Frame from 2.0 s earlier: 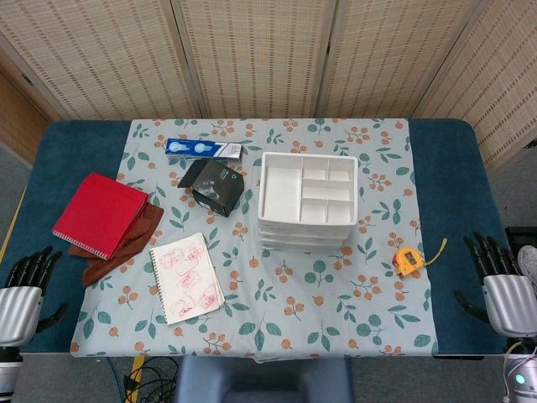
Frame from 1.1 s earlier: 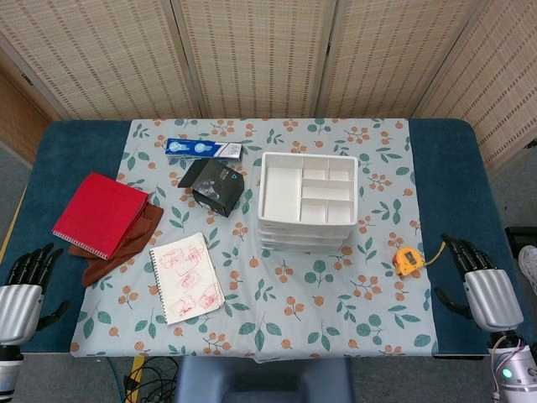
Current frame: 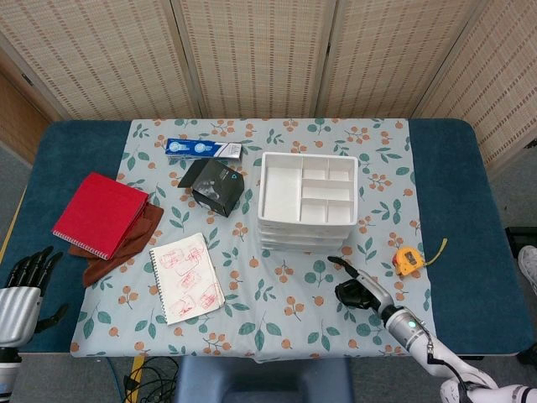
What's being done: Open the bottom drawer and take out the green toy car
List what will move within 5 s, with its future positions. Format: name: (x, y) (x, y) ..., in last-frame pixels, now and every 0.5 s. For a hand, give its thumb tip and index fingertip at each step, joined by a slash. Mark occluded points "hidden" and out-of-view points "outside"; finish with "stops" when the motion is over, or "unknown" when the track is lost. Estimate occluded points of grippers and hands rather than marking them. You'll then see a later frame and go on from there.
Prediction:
clear plastic drawer: (302, 228) (302, 228) (302, 228) (302, 228) (301, 227) (301, 230) (300, 234) (300, 235) (300, 235) (300, 238) (300, 252)
green toy car: hidden hidden hidden hidden hidden (274, 241) (275, 244) (275, 245) (275, 245) (275, 248) (275, 262)
left robot hand: (67, 305)/(63, 252) (67, 305)/(63, 253) (67, 305)/(63, 252) (66, 304)/(62, 251) (67, 303)/(63, 251) (68, 303)/(64, 251) (72, 304)/(68, 251) (74, 303)/(71, 251) (76, 304)/(73, 250) (78, 302)/(74, 251) (81, 303)/(77, 251)
right robot hand: (337, 290)/(328, 258) (309, 277)/(302, 252) (300, 275)/(294, 251) (292, 272)/(287, 249) (291, 270)/(286, 248) (292, 272)/(284, 252) (292, 280)/(284, 259) (296, 288)/(287, 263) (308, 280)/(299, 252) (315, 282)/(305, 254) (318, 297)/(305, 272)

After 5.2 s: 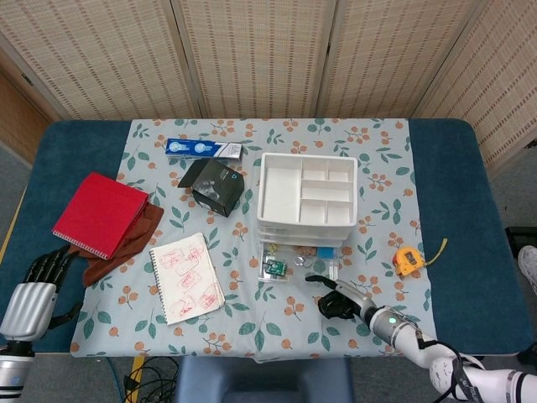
left robot hand: (81, 303)/(78, 251) (81, 303)/(78, 252) (79, 305)/(75, 253) (71, 307)/(66, 255) (68, 307)/(63, 256) stops
right robot hand: (320, 303)/(305, 279) (320, 312)/(305, 280) (314, 303)/(291, 269) (310, 291)/(277, 268) (292, 281)/(269, 265) (279, 281)/(265, 272) (275, 281)/(264, 274) (274, 280)/(263, 274) (280, 280)/(270, 275) (275, 280)/(265, 275) (273, 279)/(263, 275)

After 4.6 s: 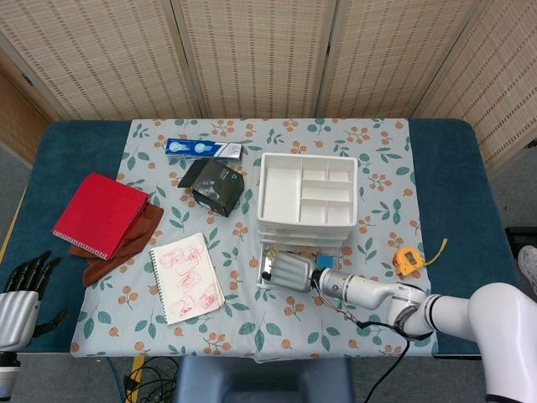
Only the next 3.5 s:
right robot hand: (274, 280)/(263, 275) (272, 278)/(263, 275) (271, 278)/(262, 275) (270, 276)/(260, 273) (276, 296)/(266, 292) (283, 308)/(274, 305) (285, 312)/(268, 304) (318, 294)/(296, 272)

